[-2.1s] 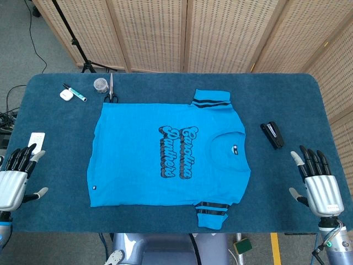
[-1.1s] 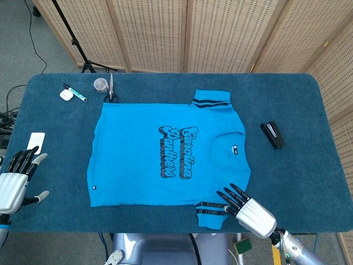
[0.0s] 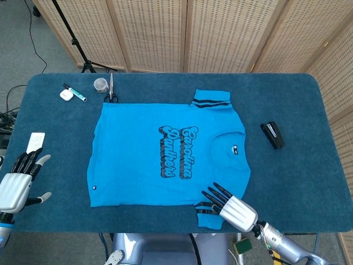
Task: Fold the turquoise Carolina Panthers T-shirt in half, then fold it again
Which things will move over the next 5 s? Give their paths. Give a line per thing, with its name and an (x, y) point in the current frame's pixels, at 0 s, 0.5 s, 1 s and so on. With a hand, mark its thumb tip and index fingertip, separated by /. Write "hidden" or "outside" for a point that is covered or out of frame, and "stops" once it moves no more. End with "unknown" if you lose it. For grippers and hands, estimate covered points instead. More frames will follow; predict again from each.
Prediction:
left robot hand: (51, 193)/(50, 156) (53, 196)/(54, 158) (57, 198)/(60, 162) (68, 206)/(75, 176) (82, 209)/(91, 187) (89, 210)/(97, 191) (93, 209)/(100, 191) (94, 206)/(102, 189) (93, 204)/(101, 191) (93, 202)/(98, 195) (91, 205)/(95, 199)
right robot hand: (218, 215)/(213, 208) (217, 214)/(212, 208) (216, 214)/(210, 207) (217, 212)/(211, 206) (218, 211)/(212, 205) (219, 211)/(213, 204) (220, 210)/(213, 204) (220, 210)/(214, 204) (220, 210)/(215, 204) (222, 209)/(216, 205) (220, 217)/(216, 214)

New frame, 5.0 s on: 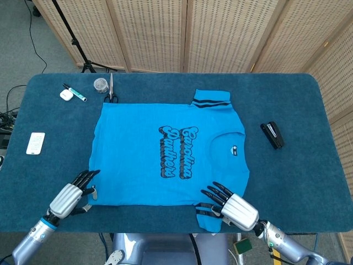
turquoise Carolina Panthers T-shirt: (172, 156) (170, 163) (171, 175) (172, 182) (172, 187) (172, 188) (172, 188) (172, 181) (174, 165) (174, 159) (173, 156)
left robot hand: (91, 205)/(95, 199) (89, 216)/(94, 210) (89, 231)/(94, 225) (87, 240)/(92, 234) (88, 246)/(93, 241) (88, 248)/(93, 242) (88, 242)/(93, 236) (91, 216)/(95, 210) (93, 179)/(97, 173) (103, 151)/(106, 145) (106, 140)/(109, 135)
right robot hand: (220, 217)/(216, 214) (223, 231)/(218, 230) (228, 246)/(224, 244) (233, 256)/(229, 253) (237, 261)/(233, 258) (238, 264)/(234, 261) (237, 259)/(232, 256) (236, 226)/(230, 222) (228, 181)/(224, 176) (218, 146)/(215, 141) (216, 131)/(213, 126)

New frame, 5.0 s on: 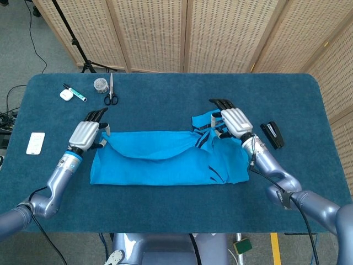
left robot hand: (106, 140)/(109, 135) (105, 136)/(108, 130) (103, 132)/(105, 120) (100, 130)/(99, 104) (92, 131)/(92, 105) (87, 134)/(88, 107) (85, 152)/(89, 126) (78, 176)/(85, 150) (84, 183)/(92, 159) (92, 183)/(99, 164) (99, 181)/(105, 168)
right robot hand: (216, 131)/(213, 126) (215, 125)/(213, 121) (216, 122)/(213, 117) (219, 119)/(216, 113) (221, 118)/(219, 103) (217, 113)/(224, 81) (227, 119)/(231, 84) (260, 150)/(264, 112) (275, 171)/(285, 132) (280, 175)/(291, 135) (281, 174)/(293, 134)

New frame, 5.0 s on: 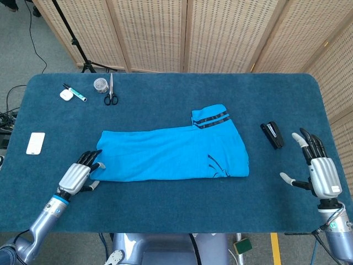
turquoise Carolina Panthers T-shirt: (173, 151) (173, 151) (173, 151) (171, 151) (156, 154) (120, 158) (96, 160) (91, 161) (108, 161) (125, 162) (127, 162)
left robot hand: (99, 181)/(105, 168) (100, 182)/(103, 176) (98, 182)/(99, 176) (90, 180)/(92, 175) (70, 173)/(72, 168) (29, 166)/(31, 160) (3, 167)/(4, 161) (2, 161)/(2, 155) (45, 135)/(47, 128) (117, 144)/(121, 138) (149, 167)/(153, 164)
right robot hand: (281, 174)/(293, 134) (282, 173)/(294, 133) (282, 173)/(294, 133) (282, 174)/(294, 134) (281, 174)/(294, 134) (280, 174)/(293, 135) (279, 176)/(291, 135) (280, 175)/(292, 135) (283, 174)/(297, 134) (287, 175)/(305, 133) (289, 175)/(307, 133)

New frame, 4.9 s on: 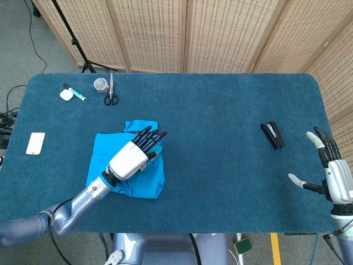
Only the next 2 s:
left robot hand: (149, 162)/(153, 160) (152, 184)/(156, 182) (148, 198)/(170, 179) (137, 188)/(156, 162) (75, 178)/(76, 142)
right robot hand: (289, 174)/(307, 132) (288, 175)/(307, 133) (288, 176)/(306, 134) (287, 176)/(304, 134) (285, 177)/(300, 136)

